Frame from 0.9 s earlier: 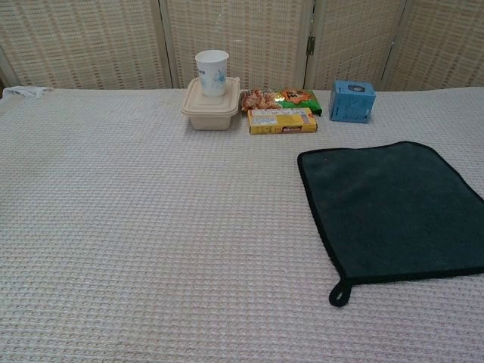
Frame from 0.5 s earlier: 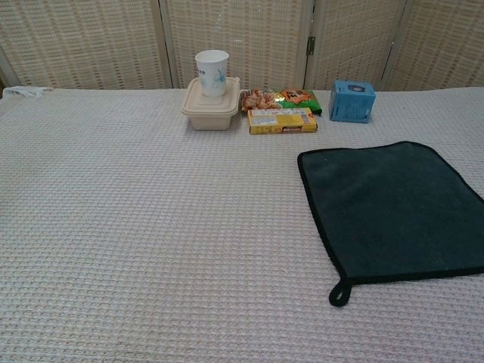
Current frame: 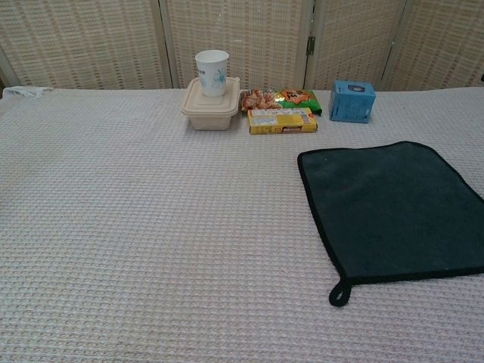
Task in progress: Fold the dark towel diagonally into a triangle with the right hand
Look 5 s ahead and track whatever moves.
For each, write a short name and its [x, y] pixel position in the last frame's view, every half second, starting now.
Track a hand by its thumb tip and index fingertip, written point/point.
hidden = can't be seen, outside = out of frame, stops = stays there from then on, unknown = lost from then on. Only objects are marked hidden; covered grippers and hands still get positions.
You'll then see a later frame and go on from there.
dark towel with yellow underside: [402, 211] [402, 211] [402, 211] [402, 211] [402, 211] [402, 211] [403, 211] [404, 211] [416, 219] [427, 224] [434, 226]
right robot hand: outside [360, 115]/[341, 95] [322, 138]/[307, 124] [315, 153]/[301, 144] [304, 160]/[294, 154] [305, 161]/[300, 157] [312, 159]/[308, 156] [333, 158]/[329, 155] [419, 200]/[417, 194] [469, 229]/[467, 224] outside

